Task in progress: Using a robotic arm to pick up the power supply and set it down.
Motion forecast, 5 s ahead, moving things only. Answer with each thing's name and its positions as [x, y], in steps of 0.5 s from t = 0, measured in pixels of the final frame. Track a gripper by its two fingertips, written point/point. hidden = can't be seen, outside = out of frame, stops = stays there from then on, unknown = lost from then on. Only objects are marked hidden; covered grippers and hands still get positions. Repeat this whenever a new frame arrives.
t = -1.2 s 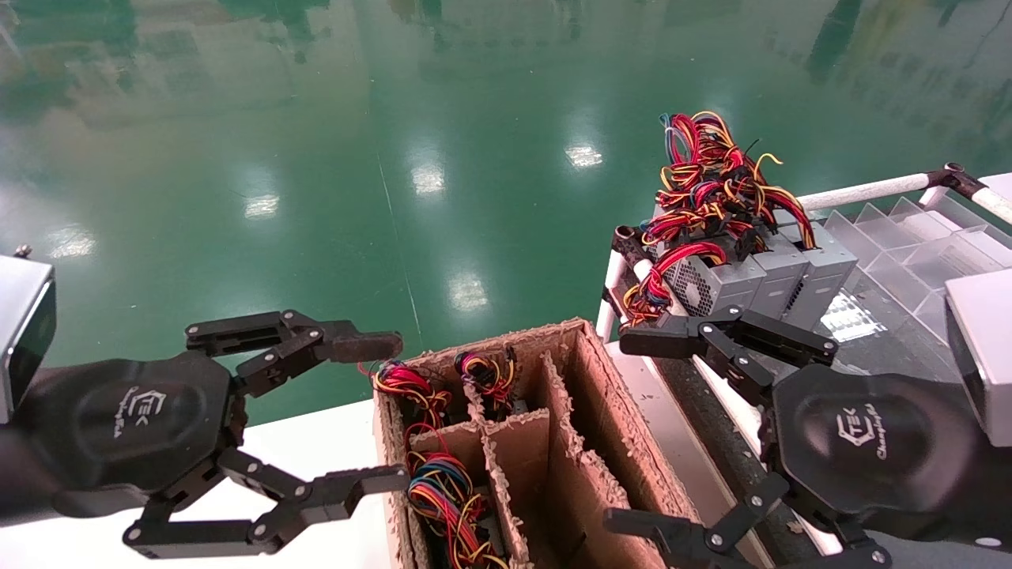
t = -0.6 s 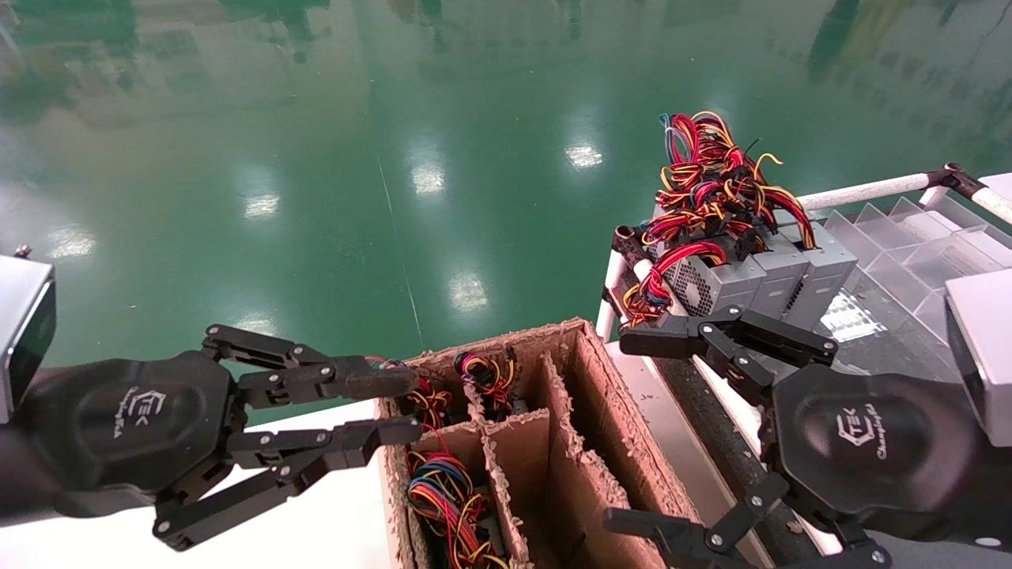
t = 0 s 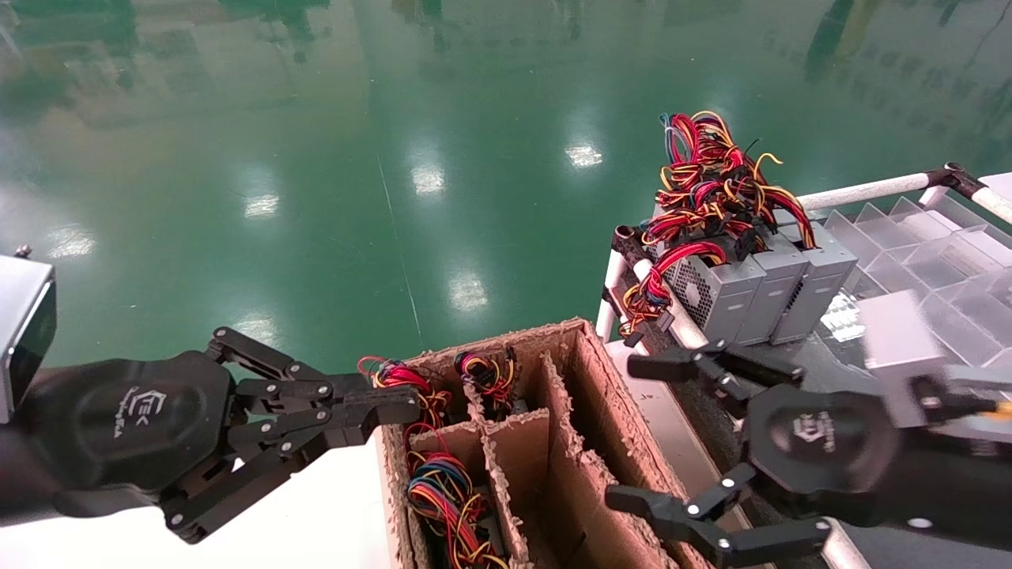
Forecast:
grey power supply with coloured cables: [460, 534] [460, 534] [460, 534] [460, 534] [460, 535] [459, 537] [465, 529] [472, 522] [568, 456] [687, 377] [799, 321]
robot's left gripper: [419, 411]/[419, 400] [419, 417]/[418, 395] [412, 448]/[412, 369] [394, 488]/[397, 342] [383, 504]/[388, 332] stops
robot's right gripper: [601, 504]/[614, 399] [520, 562]/[535, 466] outside/[476, 513] outside/[456, 511] outside/[441, 522] outside/[433, 542] [428, 558]/[430, 547] [438, 495]/[440, 488] [496, 380]/[498, 373] [645, 238]/[647, 232] [877, 191]/[880, 185]

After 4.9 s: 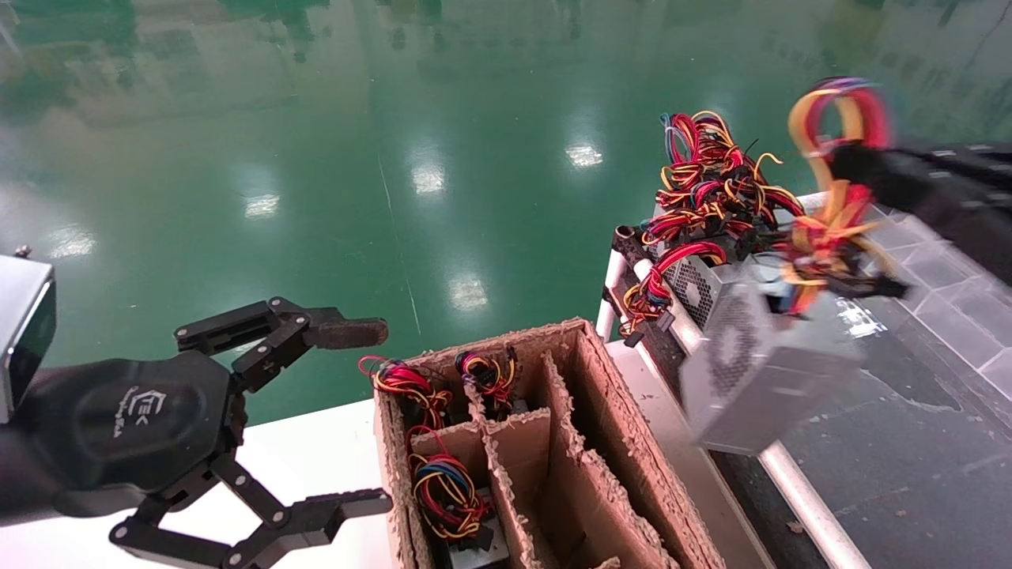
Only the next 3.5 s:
grey power supply with coloured cables: [783, 313] [865, 352] [889, 366] [825, 341] [772, 319] [759, 313] stops
robot's right gripper: [834, 190]/[836, 184] [968, 229]/[971, 224] [899, 263]/[902, 260] [813, 243]/[816, 240] [768, 226]/[770, 224] [748, 224]/[751, 221] [748, 230]/[756, 222] [767, 189]/[792, 164]

